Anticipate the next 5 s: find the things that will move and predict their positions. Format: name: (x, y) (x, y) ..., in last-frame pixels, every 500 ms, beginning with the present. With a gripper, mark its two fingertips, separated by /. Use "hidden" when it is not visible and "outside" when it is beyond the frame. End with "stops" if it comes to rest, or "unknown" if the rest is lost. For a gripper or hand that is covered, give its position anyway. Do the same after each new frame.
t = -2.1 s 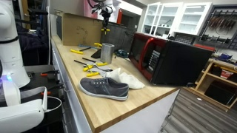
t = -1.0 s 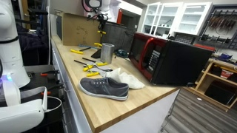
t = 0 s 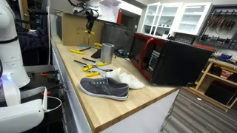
yellow T-handle hex key: (89, 35) (93, 42) (94, 44) (95, 45) (97, 46) (97, 45) stops
gripper: (89, 33)/(90, 32) (94, 40)/(94, 39) (95, 43)/(96, 43) (95, 43)/(96, 42) (97, 45)/(97, 44) (98, 43)/(98, 42) stops

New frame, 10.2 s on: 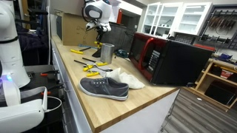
yellow T-handle hex key: (98, 45) (98, 45) (99, 46) (100, 46) (100, 46) (101, 46) (101, 47) (101, 47) (100, 47) (102, 45) (102, 41)
gripper: (98, 44)/(99, 43) (98, 44)/(99, 43) (99, 44)/(99, 43) (101, 44)/(101, 44) (101, 45)/(101, 44) (102, 45)/(102, 44) (102, 46)/(103, 45) (102, 46)/(103, 45) (101, 45)/(102, 44) (102, 43)/(103, 42) (102, 39)/(103, 38)

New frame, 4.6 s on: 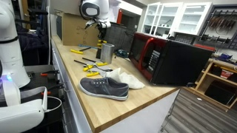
yellow T-handle hex key: (102, 44) (101, 41) (100, 39) (103, 42) (102, 43) (100, 43) (100, 44) (100, 45) stops
gripper: (102, 42)/(103, 42) (102, 38)/(102, 37) (100, 37)/(101, 36) (103, 40)/(104, 39) (102, 42)/(103, 41) (101, 41)/(101, 40) (100, 42)/(100, 41) (100, 43)/(101, 42) (101, 44)/(101, 44) stops

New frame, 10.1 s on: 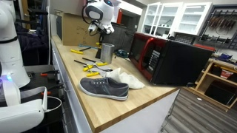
gripper: (100, 45)/(101, 44) (101, 45)/(101, 44) (101, 45)/(101, 44) (101, 45)/(101, 44) (101, 45)/(101, 44) (101, 46)/(101, 45) (101, 48)/(102, 46) (99, 46)/(102, 41) (96, 40)/(98, 35) (92, 34)/(93, 32) (94, 27)/(91, 27)

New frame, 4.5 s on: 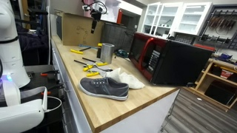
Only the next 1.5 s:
gripper: (92, 34)/(93, 31) (94, 27)/(90, 27) (96, 24)/(90, 25) (94, 20)/(88, 21)

